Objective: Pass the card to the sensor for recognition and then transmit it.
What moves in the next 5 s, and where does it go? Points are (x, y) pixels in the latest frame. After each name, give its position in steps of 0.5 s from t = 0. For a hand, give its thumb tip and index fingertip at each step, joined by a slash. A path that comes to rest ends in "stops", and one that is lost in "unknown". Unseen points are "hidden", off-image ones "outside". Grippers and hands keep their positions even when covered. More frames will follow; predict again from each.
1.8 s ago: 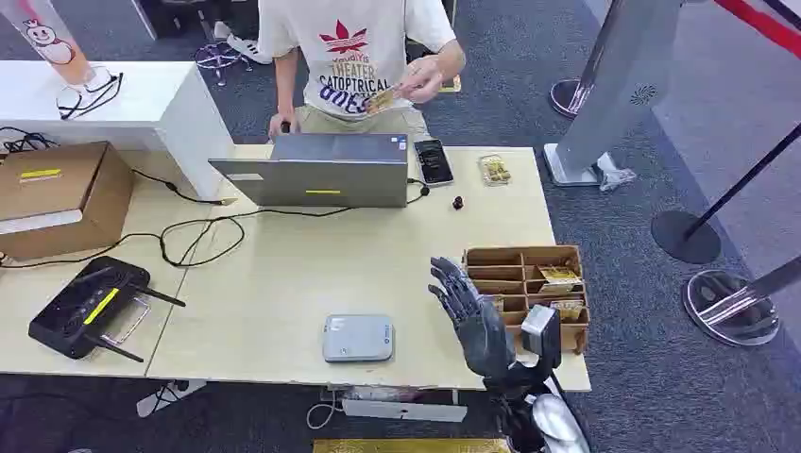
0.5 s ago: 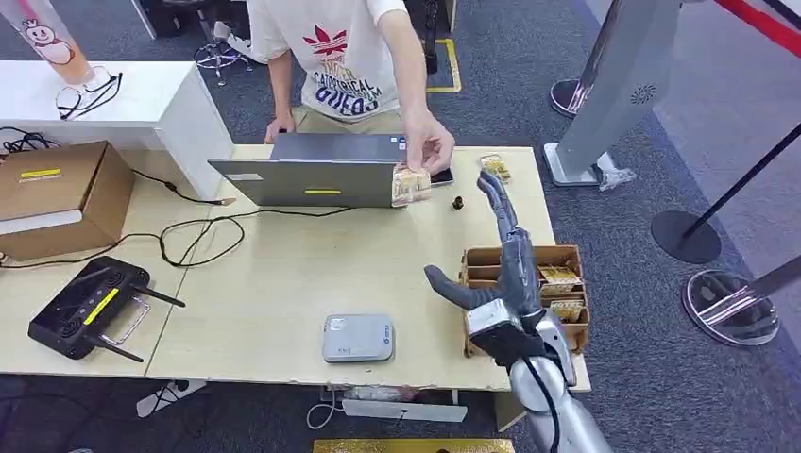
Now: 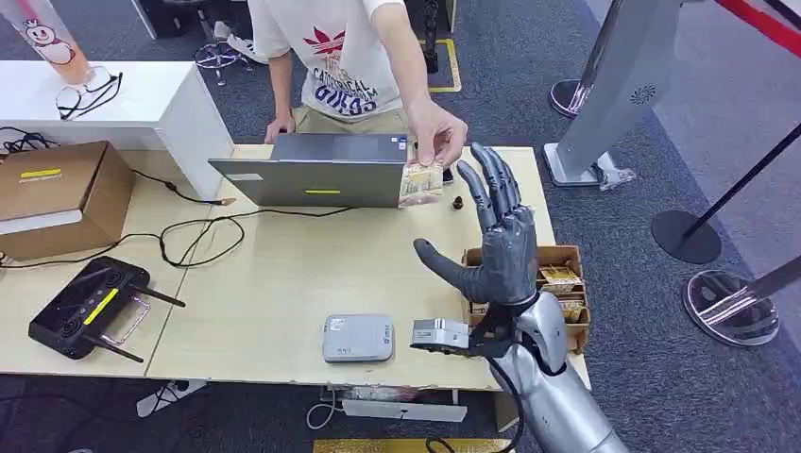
gold and white card: (422, 183) (405, 209) (404, 206) (402, 203) (404, 207) (396, 215) (366, 264) (344, 326) (344, 339) (350, 325) (357, 316)
robot hand: (419, 244)/(461, 165) (397, 238)/(409, 169) (399, 226)/(402, 186) (402, 215)/(396, 203) (404, 210)/(404, 193) (396, 214)/(403, 190) (365, 260)/(373, 231) (342, 320)/(347, 290) (342, 333)/(347, 306) (349, 320)/(355, 296) (355, 312)/(362, 290)
human hand on the right: (425, 163)/(438, 165) (414, 183)/(427, 185) (412, 187)/(426, 188) (411, 191)/(424, 190) (391, 132)/(401, 140) (399, 126)/(407, 134) (410, 138)/(418, 143) stops

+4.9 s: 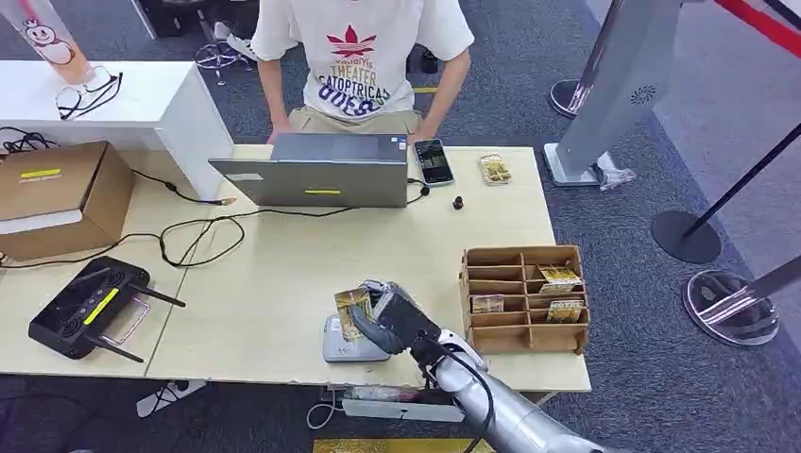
gold and white card: (355, 314) (362, 326) (372, 327) (382, 319) (389, 322) (394, 323) (394, 321) (381, 319) (365, 323) (353, 326) (352, 327)
robot hand: (354, 309)/(360, 288) (360, 322)/(368, 300) (369, 323)/(378, 301) (380, 315)/(389, 294) (387, 320)/(396, 297) (391, 321)/(400, 298) (391, 319)/(401, 296) (380, 315)/(389, 292) (362, 319)/(372, 296) (350, 321)/(359, 298) (349, 324)/(358, 301)
human hand on the right: (411, 138)/(418, 143) (411, 138)/(418, 143) (410, 132)/(418, 137) (409, 129)/(418, 134) (416, 131)/(421, 145) (426, 123)/(428, 148) (412, 131)/(421, 138) (428, 110)/(439, 127) (424, 130)/(436, 143) (409, 138)/(417, 143) (409, 138)/(417, 143)

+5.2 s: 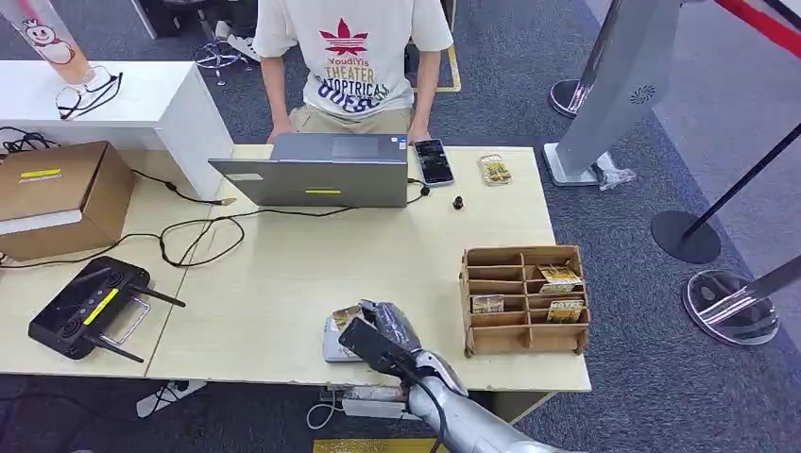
gold and white card: (354, 328) (362, 326) (365, 329) (362, 337) (363, 335) (363, 322) (363, 308) (378, 244) (397, 168) (415, 84) (420, 68)
grey card reader: (358, 338) (359, 339) (359, 342) (357, 350) stops
robot hand: (350, 327)/(360, 303) (357, 326)/(368, 302) (362, 326)/(370, 306) (363, 329)/(365, 315) (363, 328)/(366, 314) (361, 318)/(367, 301) (358, 309)/(369, 288) (372, 243)/(386, 221) (389, 164)/(408, 141) (408, 86)/(429, 61) (413, 69)/(431, 41)

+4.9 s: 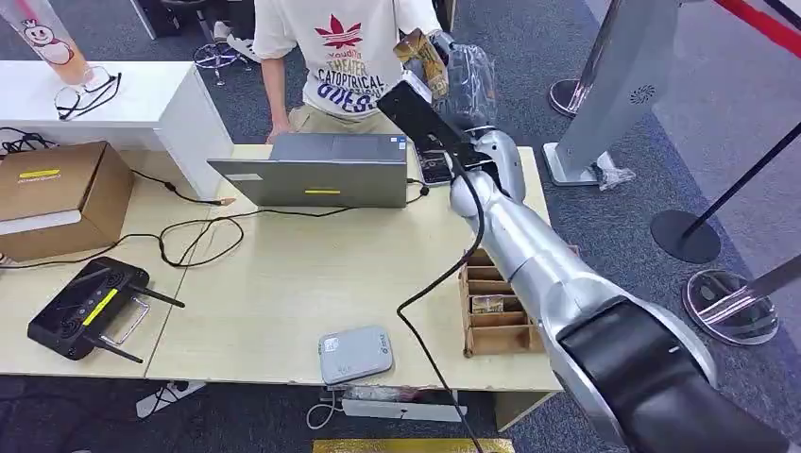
gold and white card: (422, 64) (412, 85) hidden hidden hidden (493, 166) stops
robot hand: (414, 65)/(433, 36) (407, 86)/(421, 59) (398, 118)/(407, 54) (400, 125)/(403, 36) (406, 127)/(436, 30) (441, 158)/(473, 81) (494, 214)/(505, 184) (523, 246)/(528, 232) (537, 261)/(547, 237) (551, 275)/(567, 243) (546, 270)/(558, 239)
human hand on the right: outside (396, 85)/(408, 96) (393, 108)/(405, 118) (491, 131)/(503, 139) (501, 138)/(513, 143) (495, 145)/(506, 147) (442, 142)/(451, 145) (410, 138)/(418, 143) stops

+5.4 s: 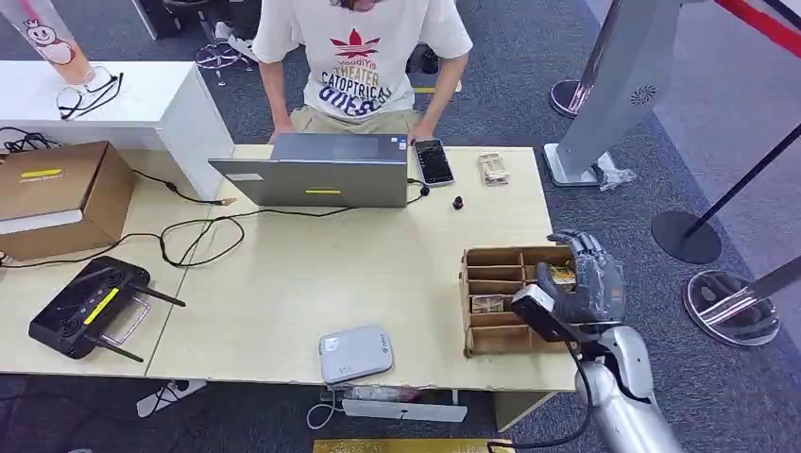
robot hand: (542, 267)/(551, 237) (551, 266)/(558, 242) (554, 273)/(560, 251) (552, 274)/(554, 258) (551, 278)/(553, 259) (552, 282)/(554, 260) (555, 284)/(557, 266) (557, 287)/(560, 271) (558, 286)/(560, 272) (556, 280)/(556, 268) (555, 275)/(557, 262)

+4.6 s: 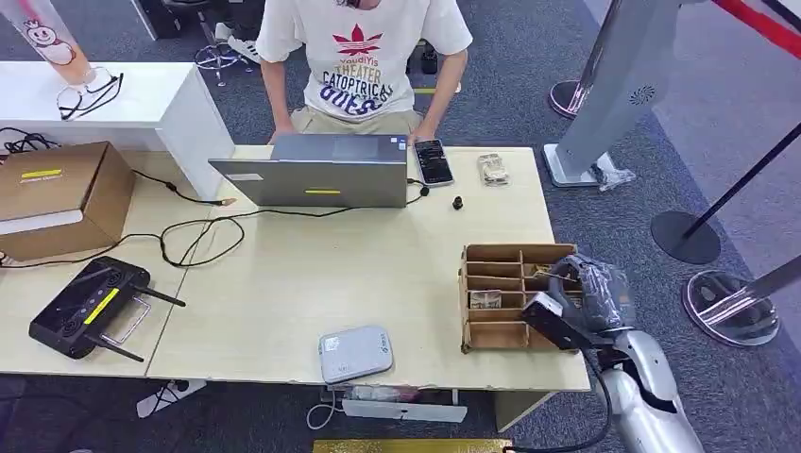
yellow picture card: (552, 275) (551, 273) (551, 268) (548, 261) (545, 247) (515, 212) (459, 172) (423, 153) (405, 144) (380, 124) (344, 72)
robot hand: (554, 278)/(554, 267) (556, 274)/(558, 260) (557, 267)/(559, 251) (557, 257)/(558, 240) (555, 238)/(557, 223) (525, 201)/(528, 187) (468, 159)/(470, 143) (431, 141)/(432, 120) (411, 138)/(412, 111) (394, 141)/(394, 98) (384, 165)/(385, 80)
human hand on the right: (411, 138)/(418, 143) (411, 138)/(418, 143) (411, 138)/(418, 143) (411, 138)/(418, 143) (411, 138)/(418, 143) (413, 131)/(421, 137) (423, 114)/(433, 123) (415, 111)/(421, 121) (390, 120)/(392, 130) (365, 118)/(361, 126) (349, 79)/(339, 85)

